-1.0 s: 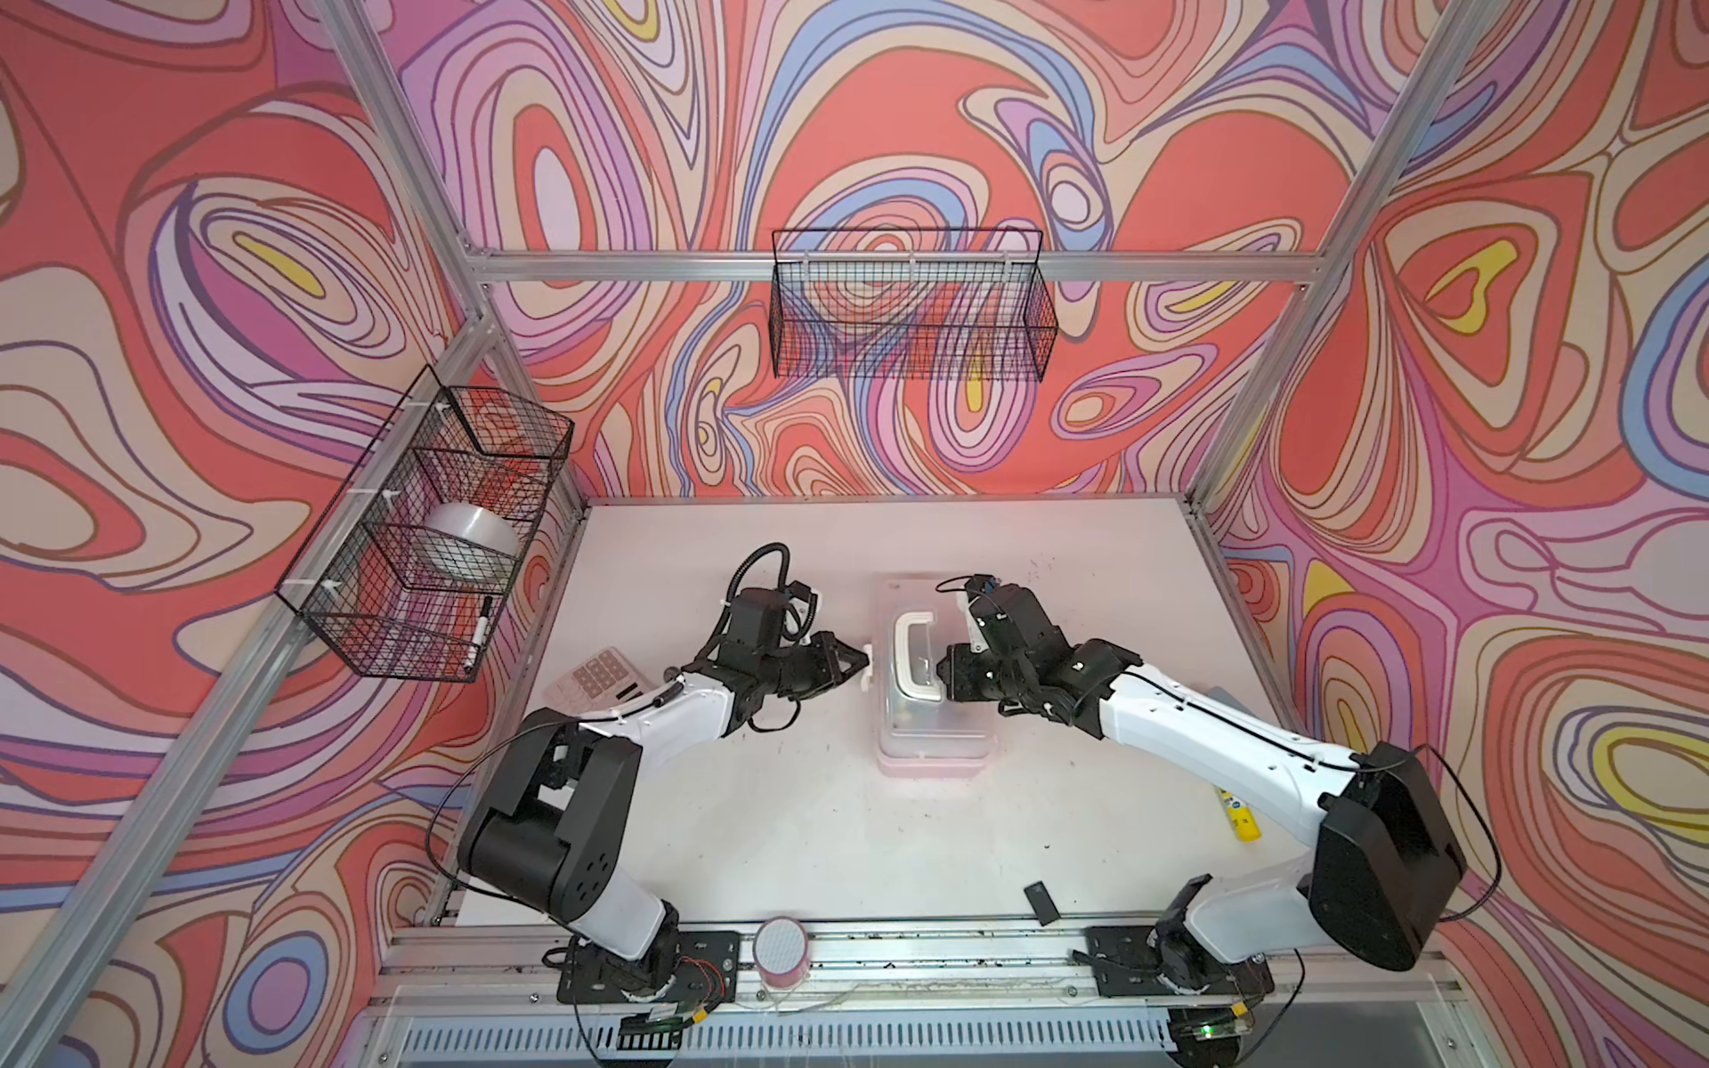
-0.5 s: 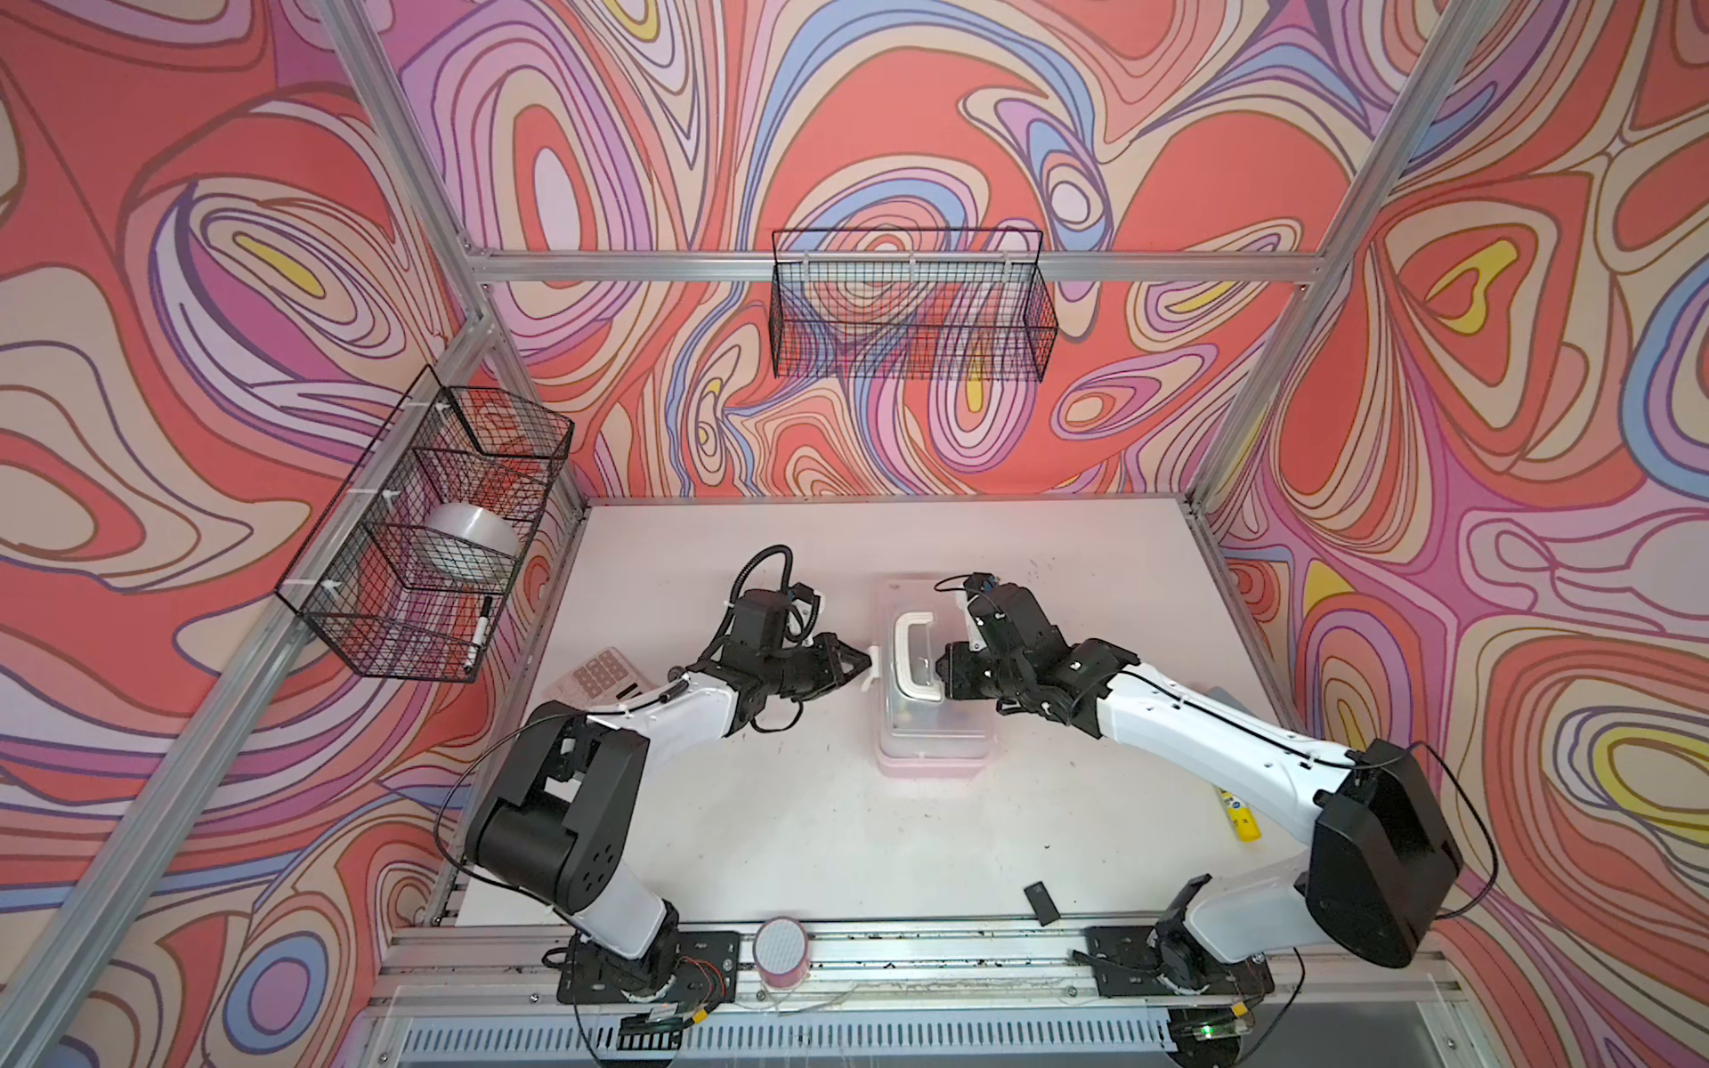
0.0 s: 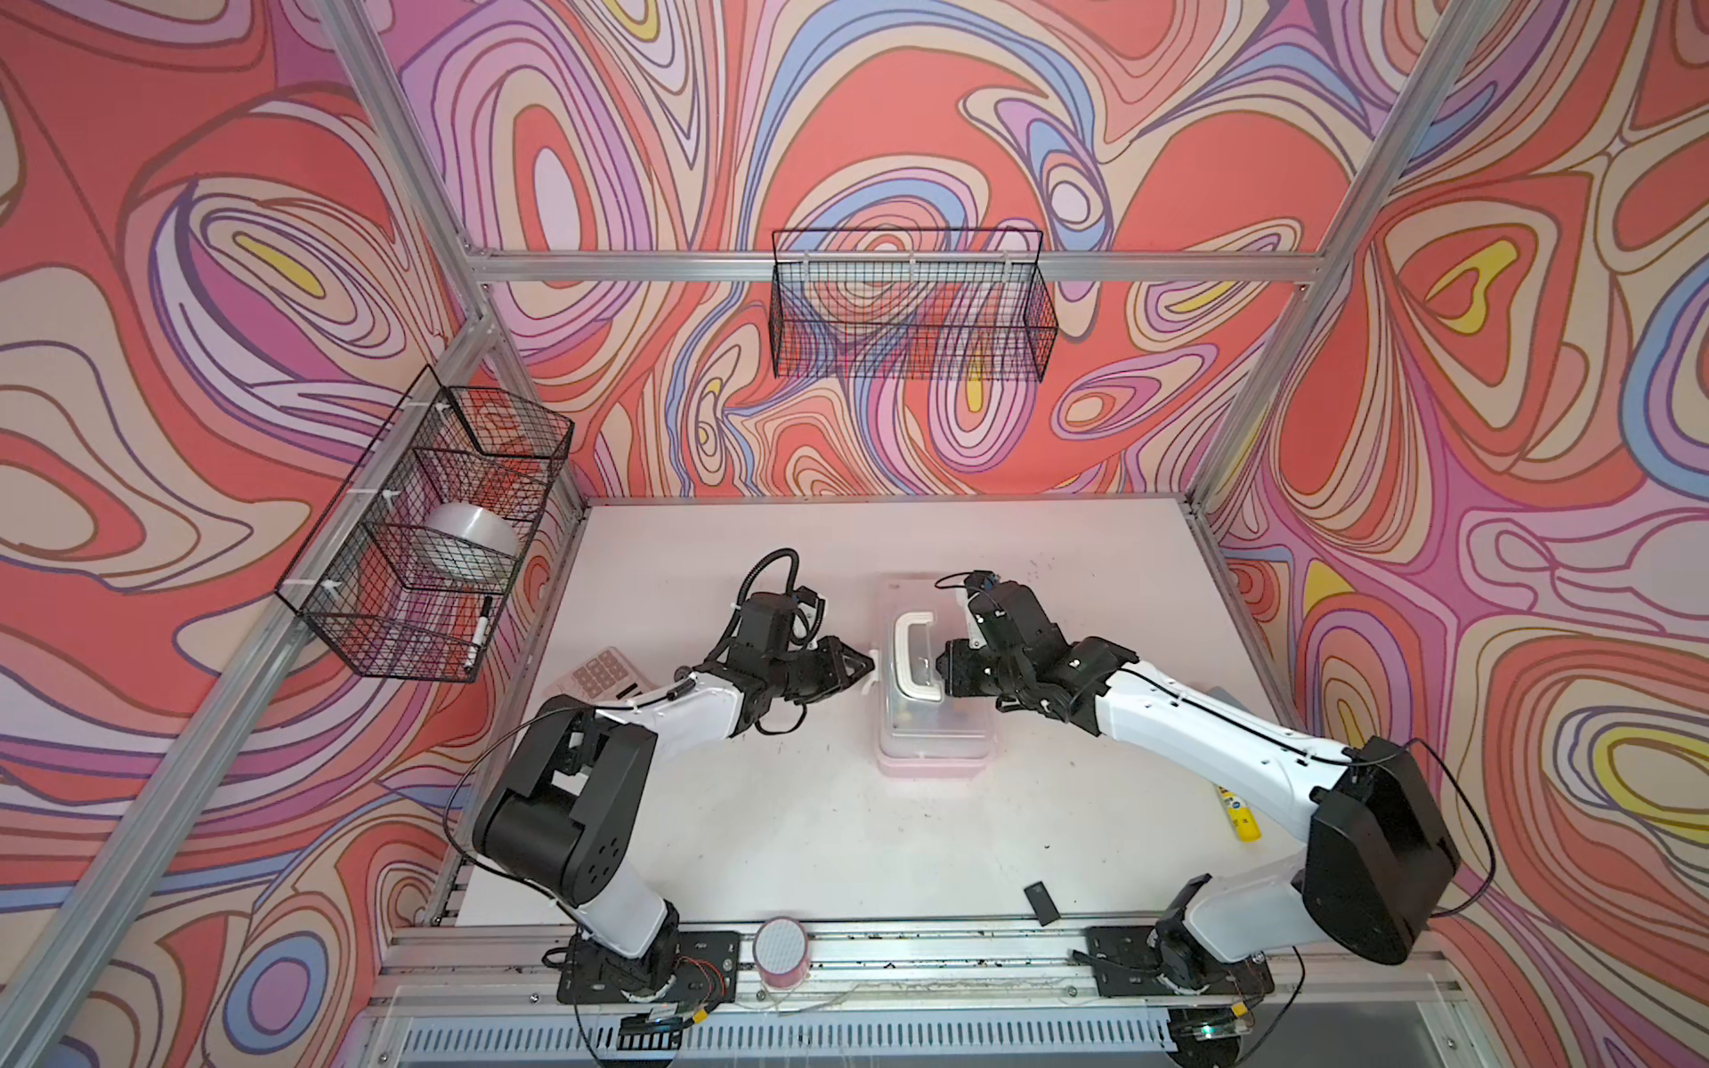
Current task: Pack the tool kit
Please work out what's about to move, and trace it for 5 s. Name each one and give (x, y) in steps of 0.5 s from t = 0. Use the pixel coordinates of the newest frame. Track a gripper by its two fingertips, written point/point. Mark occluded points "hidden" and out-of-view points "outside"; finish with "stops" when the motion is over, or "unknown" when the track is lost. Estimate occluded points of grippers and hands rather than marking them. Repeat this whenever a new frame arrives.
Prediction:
robot's left gripper: (867, 671)/(874, 667) (869, 676)/(877, 672) (874, 674)/(882, 671) (864, 679)/(884, 671) (826, 654)/(857, 645) (831, 682)/(860, 676) (848, 674)/(877, 668) (774, 637)/(817, 628) (693, 657)/(762, 652) (632, 688)/(699, 673) (643, 673)/(708, 660)
robot's right gripper: (938, 664)/(946, 664) (934, 663)/(942, 663) (930, 661)/(938, 662) (931, 661)/(941, 662) (1003, 600)/(1018, 606) (1011, 664)/(1026, 672) (992, 660)/(1007, 667) (1019, 617)/(1075, 633) (1056, 629)/(1119, 633) (1074, 618)/(1136, 624) (1073, 621)/(1133, 624)

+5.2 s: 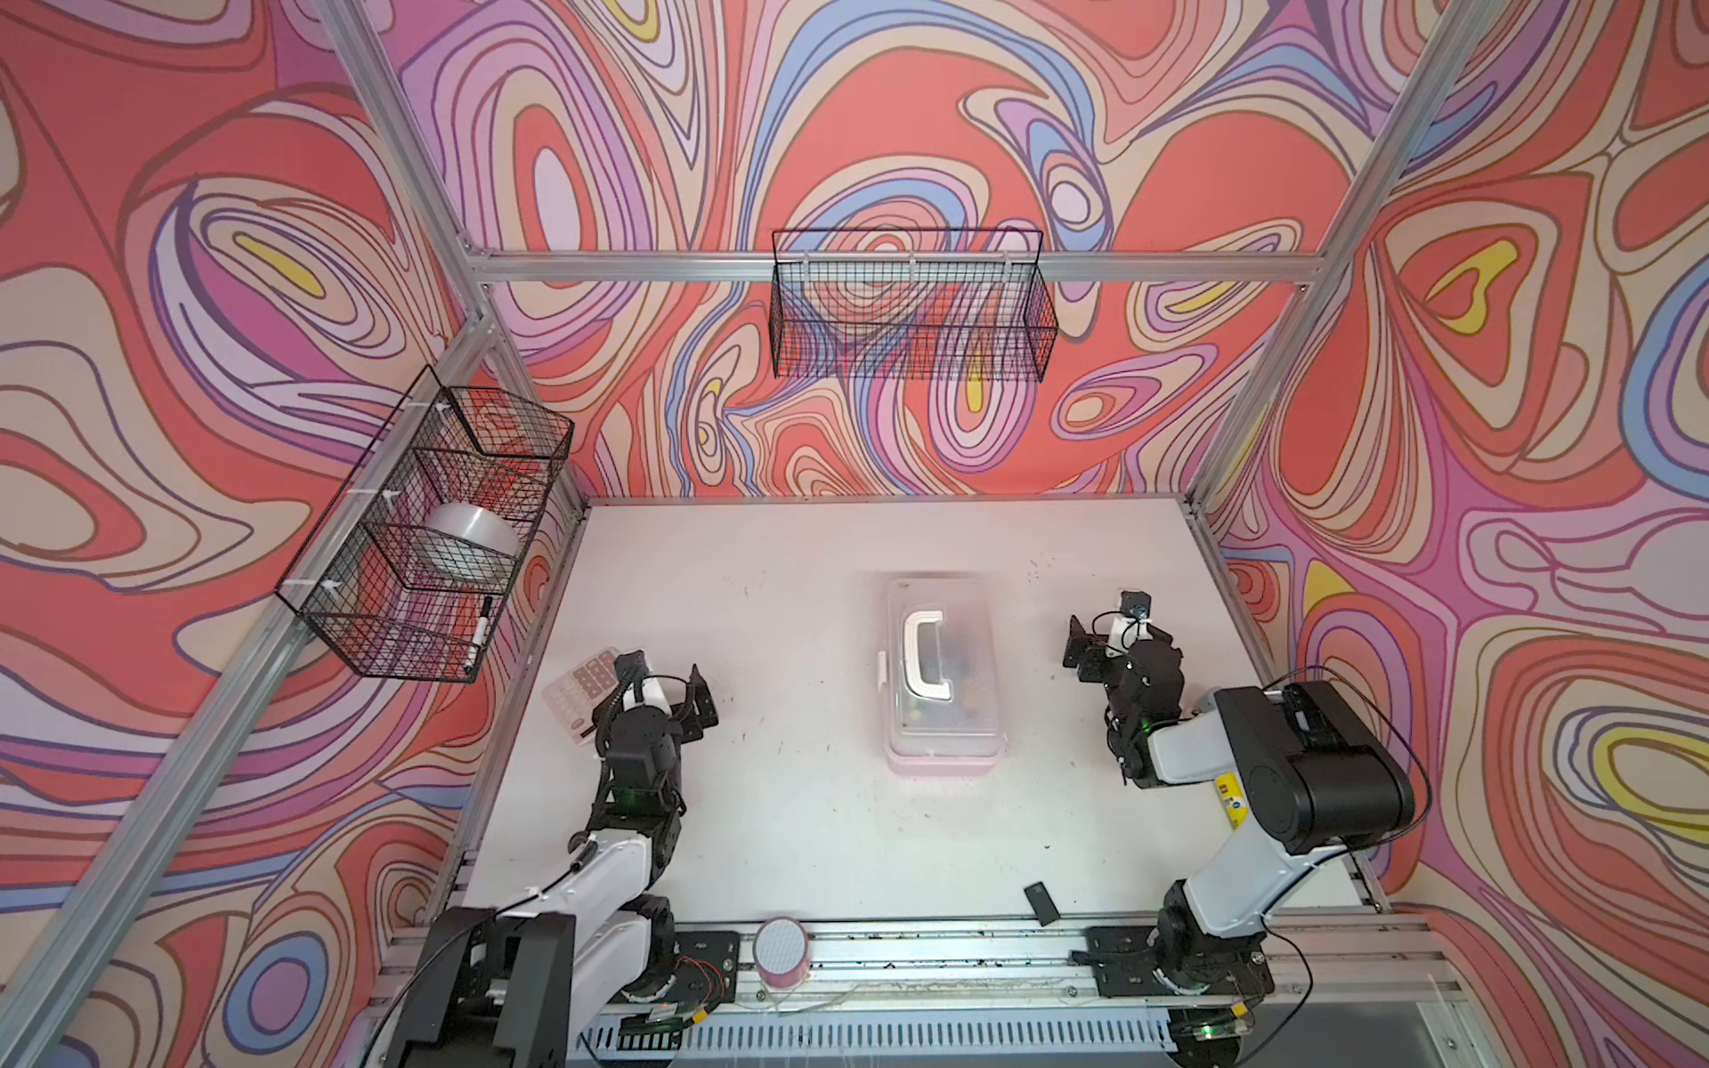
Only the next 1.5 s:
robot's left gripper: (626, 684)/(694, 669) (640, 658)/(703, 648) stops

